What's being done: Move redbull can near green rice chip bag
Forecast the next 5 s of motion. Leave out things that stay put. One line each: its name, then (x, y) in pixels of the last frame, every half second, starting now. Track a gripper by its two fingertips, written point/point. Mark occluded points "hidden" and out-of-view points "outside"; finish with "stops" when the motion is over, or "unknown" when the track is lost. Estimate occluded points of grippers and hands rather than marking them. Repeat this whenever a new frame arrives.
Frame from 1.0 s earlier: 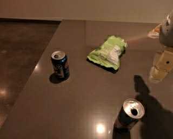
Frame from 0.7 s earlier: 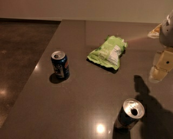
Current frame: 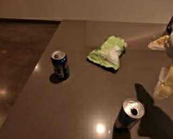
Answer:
redbull can: (129, 115) (129, 115) (129, 115) (129, 115) (129, 115) (129, 112) (127, 101) (131, 85) (134, 73) (133, 65) (131, 58)
robot gripper: (149, 46)/(157, 97) (144, 57)/(156, 116) (140, 68)/(154, 134) (130, 74)/(144, 138) (124, 82)/(133, 133) (120, 87)/(123, 121) (121, 84)/(121, 105) (127, 69)/(125, 85) (131, 57)/(127, 71) (130, 50)/(126, 61) (129, 43)/(125, 53)

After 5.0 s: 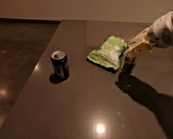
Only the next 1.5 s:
robot gripper: (129, 43)/(125, 53) (130, 45)/(126, 53) (131, 46)/(127, 54) (136, 40)/(125, 59)

